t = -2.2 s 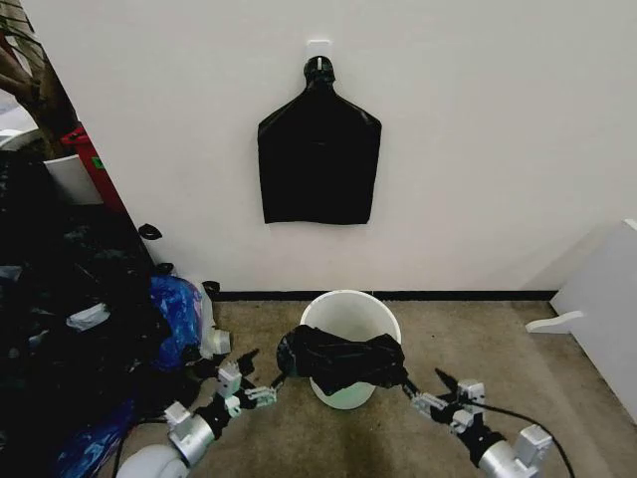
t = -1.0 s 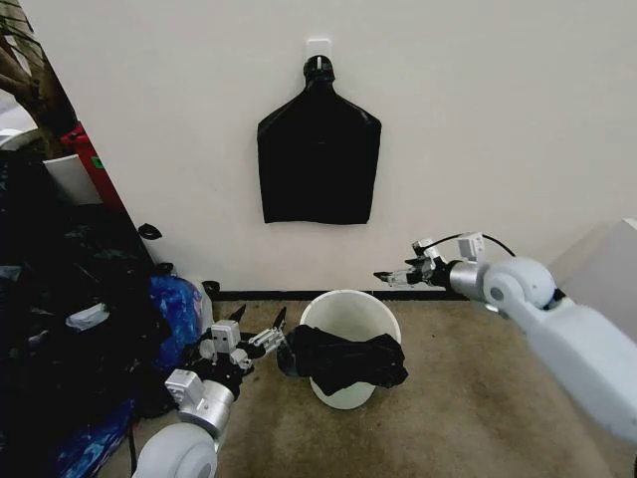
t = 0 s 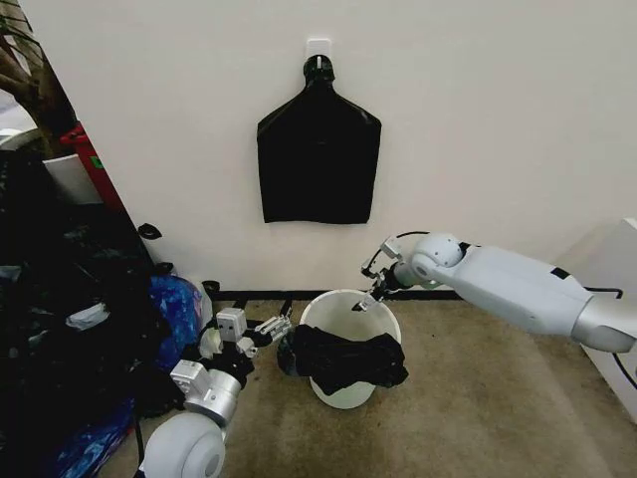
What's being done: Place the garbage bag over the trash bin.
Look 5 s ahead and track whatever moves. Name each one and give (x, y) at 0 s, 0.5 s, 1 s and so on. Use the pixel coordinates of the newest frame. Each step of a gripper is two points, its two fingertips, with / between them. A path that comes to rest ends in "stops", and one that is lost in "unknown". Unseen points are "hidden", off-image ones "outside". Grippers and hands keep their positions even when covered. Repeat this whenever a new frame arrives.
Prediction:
white plastic trash bin: (349, 349) (349, 349) (348, 349) (353, 330) (361, 298) (352, 315) (352, 333) (351, 352) stops
black garbage bag: (341, 358) (341, 361) (340, 363) (340, 342) (340, 306) (327, 312) (324, 329) (321, 347) stops
robot's left gripper: (249, 295)/(288, 297) (251, 288)/(291, 291) (251, 286)/(292, 288) (253, 283)/(293, 285) (229, 269)/(270, 267) (217, 265)/(258, 262) (209, 273)/(249, 268) (206, 275)/(246, 270) (204, 275)/(244, 271) (200, 277)/(239, 272) (172, 287)/(213, 282)
robot's right gripper: (370, 287)/(353, 307) (365, 298)/(351, 313) (356, 305)/(351, 310) (370, 295)/(369, 295) (391, 273)/(391, 273) (392, 308)/(391, 308) (394, 340)/(394, 340) (389, 349)/(389, 349) (394, 351)/(384, 348) (400, 325)/(371, 318) (351, 321)/(315, 323)

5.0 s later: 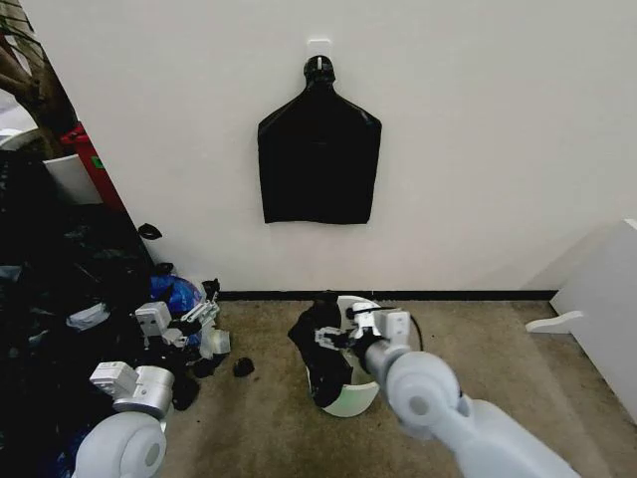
black garbage bag: (321, 349) (321, 349) (324, 346) (327, 343) (327, 343) (328, 341) (329, 340) (329, 340) (329, 341) (329, 341) (336, 338)
robot's left gripper: (172, 287)/(213, 282) (168, 287)/(209, 282) (185, 289)/(225, 285) (239, 303)/(278, 305) (245, 306)/(282, 310) (265, 311)/(302, 317) (290, 312)/(326, 319) (285, 318)/(320, 325) (292, 325)/(318, 330) (303, 333)/(311, 335) (302, 337)/(305, 337)
robot's right gripper: (351, 321)/(315, 323) (331, 329)/(308, 331) (327, 328)/(325, 328) (339, 319)/(339, 319) (339, 321)/(339, 321) (341, 314)/(341, 314) (344, 315)/(344, 315) (343, 316)/(342, 316) (341, 318)/(341, 318) (342, 318)/(341, 318) (350, 316)/(349, 316)

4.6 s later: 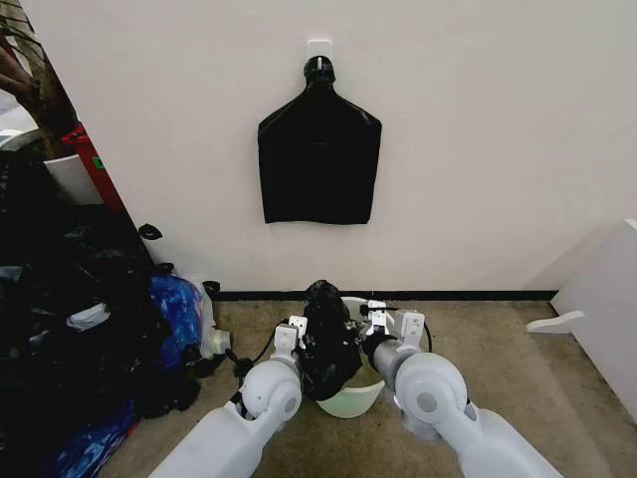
white plastic trash bin: (349, 356) (348, 356) (348, 356) (346, 356) (343, 356) (339, 356) (336, 355) (332, 355) (332, 354) (329, 348) (332, 336)
black garbage bag: (329, 342) (337, 337) (345, 332) (350, 332) (347, 333) (343, 332) (338, 332) (334, 332) (334, 331) (330, 325) (332, 317)
robot's left gripper: (305, 335)/(309, 335) (300, 338)/(303, 338) (293, 340)/(295, 340) (291, 341)/(294, 341) (288, 342)/(291, 342) (281, 343)/(284, 343) (276, 342)/(278, 342) (278, 341)/(281, 341) (279, 340)/(281, 340) (282, 329)/(284, 329) (288, 303)/(289, 303)
robot's right gripper: (343, 318)/(342, 318) (356, 315)/(356, 315) (395, 317)/(395, 317) (411, 328)/(411, 328) (399, 347)/(399, 347) (407, 331)/(397, 332) (394, 313)/(368, 325) (373, 333)/(354, 345) (365, 339)/(362, 341) (357, 327)/(357, 327) (335, 333)/(335, 333)

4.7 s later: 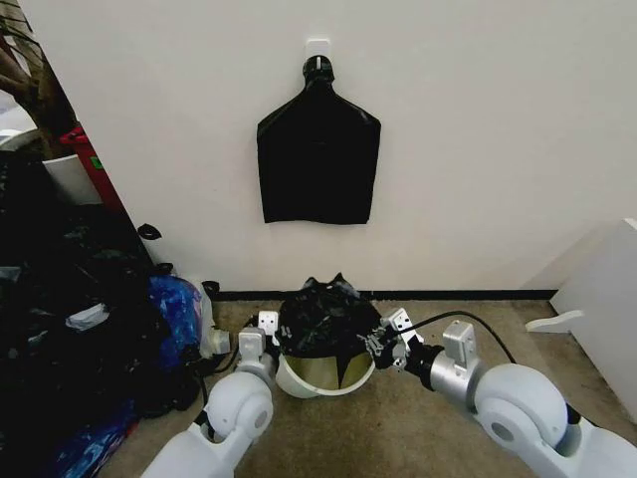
white plastic trash bin: (327, 345) (335, 330) (342, 316) (346, 307) (348, 305) (348, 307) (343, 309) (347, 319) (352, 329) (358, 334) (361, 335)
black garbage bag: (328, 321) (335, 314) (342, 307) (346, 304) (349, 306) (349, 308) (344, 307) (347, 318) (351, 328) (358, 333) (362, 332)
robot's left gripper: (282, 321)/(284, 321) (288, 289)/(289, 289) (294, 282)/(295, 282) (295, 291)/(296, 291) (297, 294)/(299, 293) (296, 293)/(298, 292) (292, 283)/(294, 282) (294, 290)/(296, 290) (303, 292)/(304, 292) (307, 294)/(308, 294) (308, 294)/(310, 294)
robot's right gripper: (351, 326)/(351, 326) (330, 343)/(330, 343) (341, 365)/(341, 365) (355, 358)/(355, 358) (369, 358)/(369, 358) (371, 359)/(369, 363) (377, 357)/(360, 384) (415, 277)/(376, 296) (407, 275)/(372, 274) (396, 286)/(369, 285) (388, 287)/(378, 287)

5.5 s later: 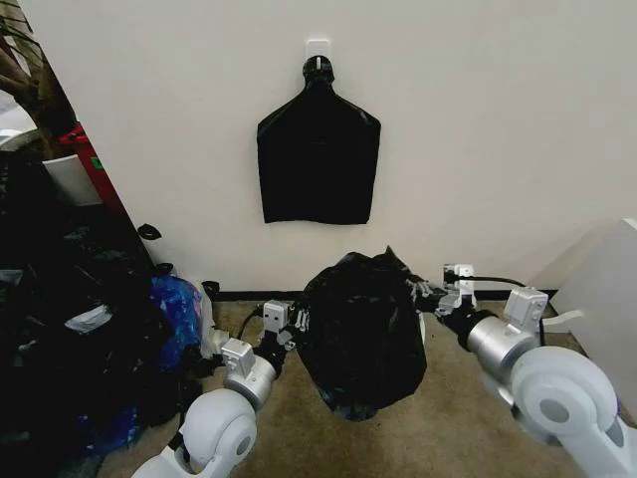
white plastic trash bin: (360, 338) (365, 337) (368, 337) (362, 321) (351, 314) (347, 303) (346, 289) (346, 286) (347, 286) (346, 286) (341, 283)
black garbage bag: (361, 333) (366, 331) (369, 336) (362, 320) (350, 314) (347, 302) (346, 288) (346, 285) (347, 285) (346, 285) (341, 282)
robot's left gripper: (308, 295)/(309, 295) (313, 295)/(315, 296) (315, 292)/(317, 293) (309, 290)/(310, 290) (302, 293)/(304, 292) (291, 278)/(292, 278) (292, 263)/(294, 263) (292, 262)/(294, 262) (293, 262)/(294, 261) (292, 262)/(293, 262) (286, 260)/(287, 260)
robot's right gripper: (401, 272)/(401, 272) (418, 261)/(418, 261) (413, 292)/(413, 292) (416, 297)/(416, 297) (437, 275)/(423, 288) (469, 269)/(426, 263) (427, 297)/(393, 295) (406, 296)/(383, 295) (396, 296)/(391, 296) (399, 297)/(398, 297) (416, 301)/(416, 301)

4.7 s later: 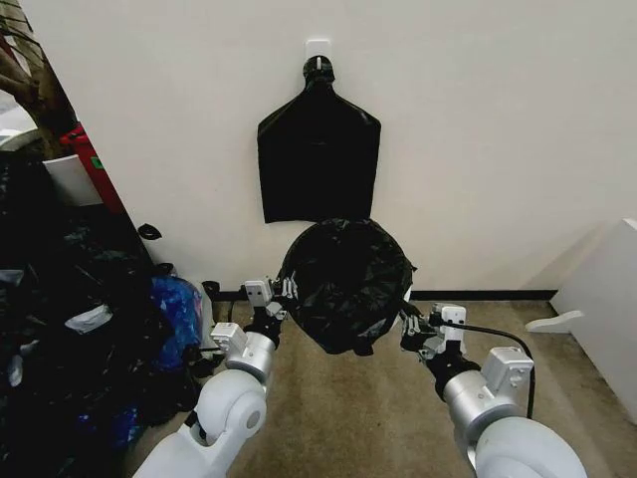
robot's right gripper: (400, 301)/(400, 301) (423, 298)/(423, 298) (407, 305)/(398, 302) (425, 307)/(395, 297) (411, 303)/(385, 295) (404, 298)/(397, 295) (414, 295)/(414, 295) (406, 295)/(406, 295) (399, 307)/(399, 307) (415, 309)/(401, 306) (385, 358)/(358, 344)

